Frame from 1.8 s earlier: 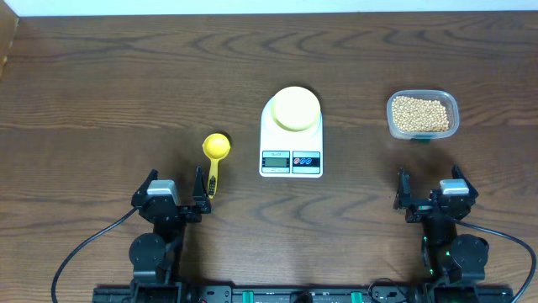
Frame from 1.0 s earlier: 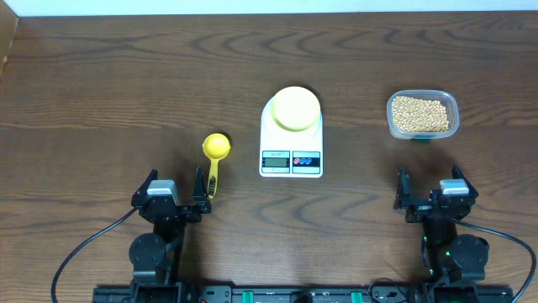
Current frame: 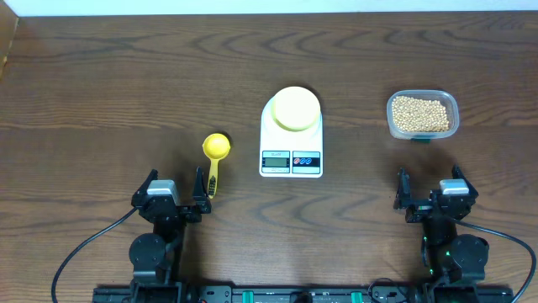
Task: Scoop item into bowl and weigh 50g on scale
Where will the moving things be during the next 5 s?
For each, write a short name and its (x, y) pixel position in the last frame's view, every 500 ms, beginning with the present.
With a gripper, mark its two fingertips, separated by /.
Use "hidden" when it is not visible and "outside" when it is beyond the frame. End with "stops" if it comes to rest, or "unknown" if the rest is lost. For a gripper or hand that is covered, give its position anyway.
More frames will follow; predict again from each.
robot's left gripper: (158, 170)/(199, 170) (158, 170)/(199, 170) (161, 169)/(203, 171) (162, 168)/(204, 170) (154, 167)/(199, 169) (164, 156)/(207, 160) (187, 133)/(228, 147) (190, 143)/(229, 151) (172, 149)/(215, 147) (171, 176)/(212, 166) (166, 179)/(207, 165)

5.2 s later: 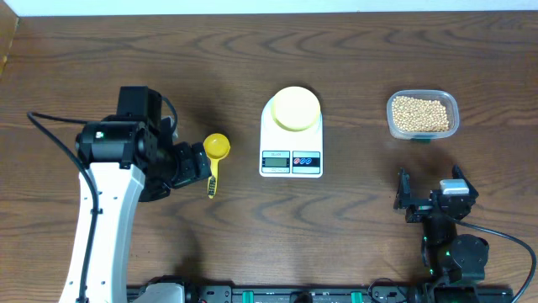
robot's left gripper: (168, 184)/(208, 170) (173, 192)/(212, 179) (174, 189)/(212, 176) (174, 184)/(212, 171) (174, 181)/(212, 169) (175, 179)/(212, 167) (175, 176)/(212, 163) (164, 174)/(203, 162) (172, 177)/(209, 168) (188, 177)/(222, 172) (198, 172)/(224, 171)

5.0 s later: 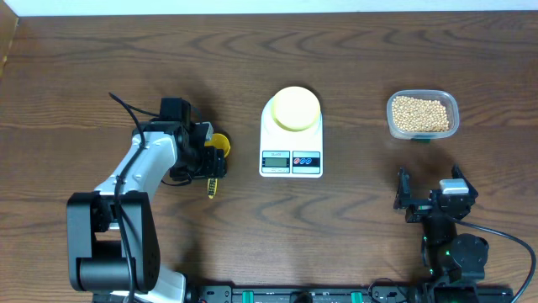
yellow measuring scoop: (215, 157) (215, 157) (215, 157) (215, 157) (215, 158) (216, 158) (216, 158) (216, 158) (217, 160) (234, 154) (233, 151)
robot's left gripper: (198, 172)/(224, 171) (202, 175)/(225, 174) (204, 172)/(226, 172) (211, 174)/(221, 174) (213, 175)/(219, 175) (208, 173)/(227, 172) (214, 171)/(224, 171) (218, 171)/(221, 171) (222, 173)/(223, 173) (230, 164)/(231, 164) (248, 148)/(248, 147)

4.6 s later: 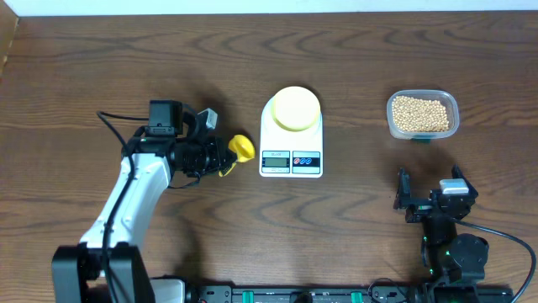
yellow measuring scoop: (238, 152) (232, 151) (226, 150) (204, 176) (201, 181) (201, 181) (201, 181) (199, 180) (202, 163) stops
robot's left gripper: (233, 158)/(234, 158) (246, 145)/(246, 145) (218, 147)/(219, 146) (207, 169)/(211, 167) (201, 178)/(217, 171) (168, 180)/(186, 173) (185, 183)/(201, 178) (191, 174)/(195, 173) (192, 160)/(193, 159) (188, 170)/(205, 156) (191, 179)/(212, 172)

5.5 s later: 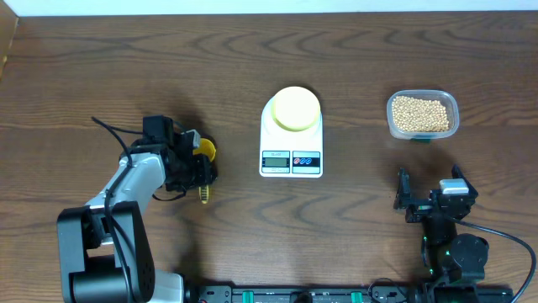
yellow measuring scoop: (203, 161) (203, 161) (207, 163) (212, 146) (215, 132) (212, 129) (226, 116) (251, 97) (286, 87) (321, 93) (329, 97)
robot's left gripper: (201, 178)/(215, 175) (207, 179)/(211, 178) (218, 178)/(219, 177) (236, 161)/(237, 160) (232, 149)/(233, 149) (232, 151)/(232, 151) (232, 135)/(232, 135) (257, 129)/(258, 129) (318, 107)/(318, 107) (350, 111)/(350, 111) (354, 113)/(354, 112)
robot's right gripper: (403, 170)/(451, 167) (403, 170)/(451, 167) (403, 170)/(451, 167) (403, 170)/(451, 167) (403, 170)/(451, 167) (368, 187)/(399, 172) (380, 190)/(397, 167) (382, 150)/(401, 143) (376, 148)/(376, 156) (377, 148)/(375, 156) (379, 140)/(377, 148)

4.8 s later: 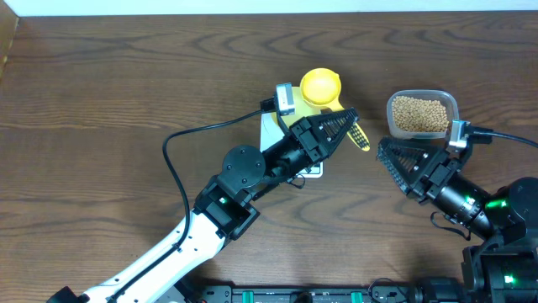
yellow measuring scoop: (329, 98) (329, 97) (326, 95) (319, 93) (319, 93) (319, 93) (319, 93) (319, 93) (324, 93) (347, 91) (370, 89)
robot's left gripper: (354, 113)/(354, 113) (354, 113)/(354, 112) (352, 110)/(352, 110) (346, 107)/(347, 106) (345, 106)/(346, 106) (345, 106)/(346, 106) (345, 106)/(346, 106) (346, 107)/(346, 106) (346, 108)/(348, 107) (342, 118)/(355, 110) (341, 143)/(364, 139)
robot's right gripper: (382, 142)/(379, 150) (354, 130)/(354, 138) (350, 122)/(349, 127) (349, 122)/(349, 127) (349, 123)/(349, 127) (349, 124)/(348, 127) (348, 125)/(348, 127) (347, 126)/(347, 127) (347, 126)/(347, 126) (353, 121)/(353, 121) (382, 119)/(382, 119)

